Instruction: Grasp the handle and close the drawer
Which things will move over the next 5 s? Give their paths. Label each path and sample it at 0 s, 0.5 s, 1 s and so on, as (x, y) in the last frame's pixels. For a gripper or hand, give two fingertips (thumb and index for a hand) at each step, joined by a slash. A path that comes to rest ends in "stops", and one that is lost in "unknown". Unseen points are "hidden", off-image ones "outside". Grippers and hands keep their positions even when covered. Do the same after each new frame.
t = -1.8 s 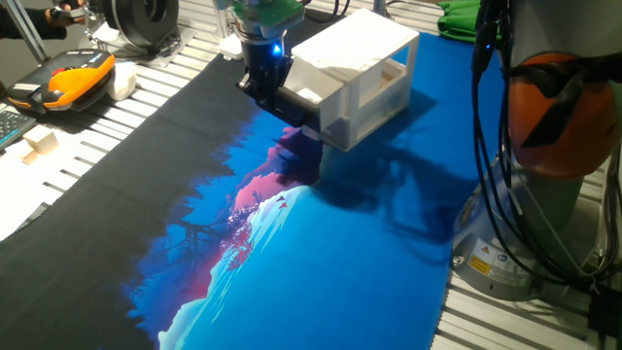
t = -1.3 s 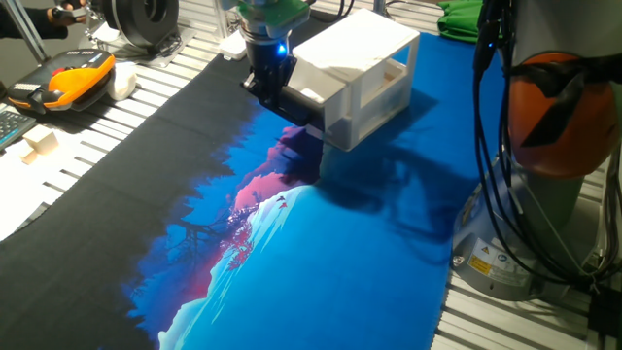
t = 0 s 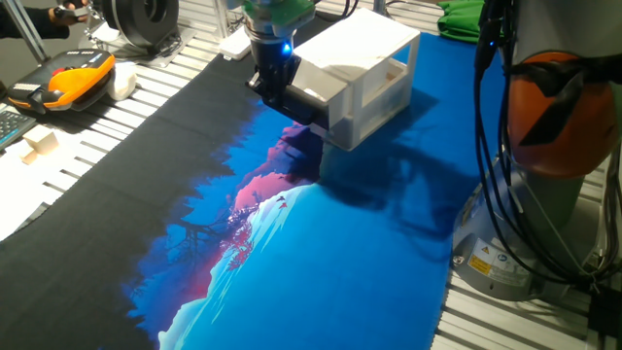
translucent drawer with black handle: (328, 84) (328, 84) (331, 82) (333, 80) (336, 78) (338, 76) (340, 75) stops
gripper: (275, 107)/(277, 106) (276, 105)/(278, 104) (278, 105)/(280, 104) (282, 104)/(283, 103) (284, 102)/(286, 101) (287, 98)/(289, 97) (289, 99)/(291, 97) stops

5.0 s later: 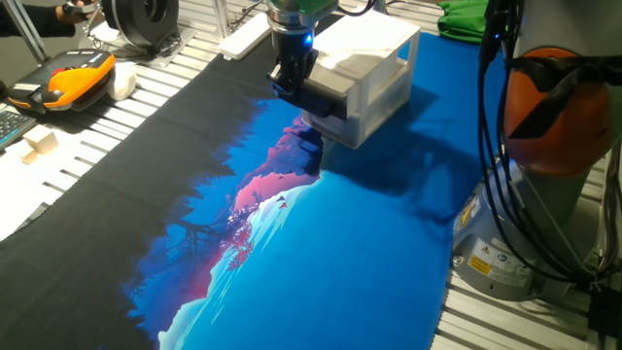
gripper: (292, 100)/(294, 99) (292, 99)/(294, 98) (294, 99)/(295, 98) (294, 100)/(296, 98) (295, 98)/(296, 96) (296, 98)/(298, 97) (299, 97)/(301, 96) (302, 95)/(303, 94) (303, 94)/(305, 93) stops

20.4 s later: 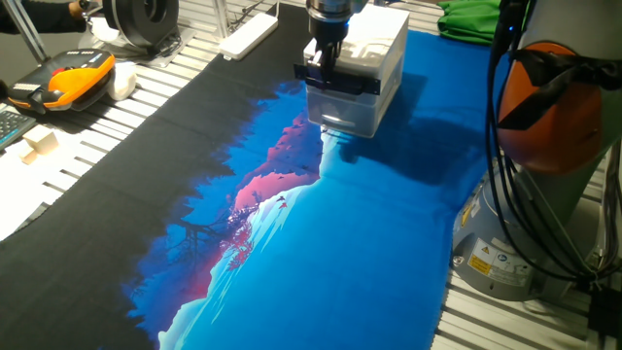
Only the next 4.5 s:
human hand: (99, 8)/(101, 2) (99, 8)/(101, 2) (99, 8)/(101, 2) (96, 7)/(99, 1) (93, 7)/(98, 2) (90, 7)/(95, 1) (87, 7)/(93, 1) (85, 6)/(91, 1) stops
gripper: (320, 87)/(326, 79) (321, 87)/(326, 80) (323, 83)/(324, 81) (323, 80)/(324, 77) (320, 77)/(322, 75) (319, 70)/(319, 70) (314, 67)/(314, 67) (309, 68)/(309, 68) (309, 62)/(309, 62) (309, 63)/(309, 63)

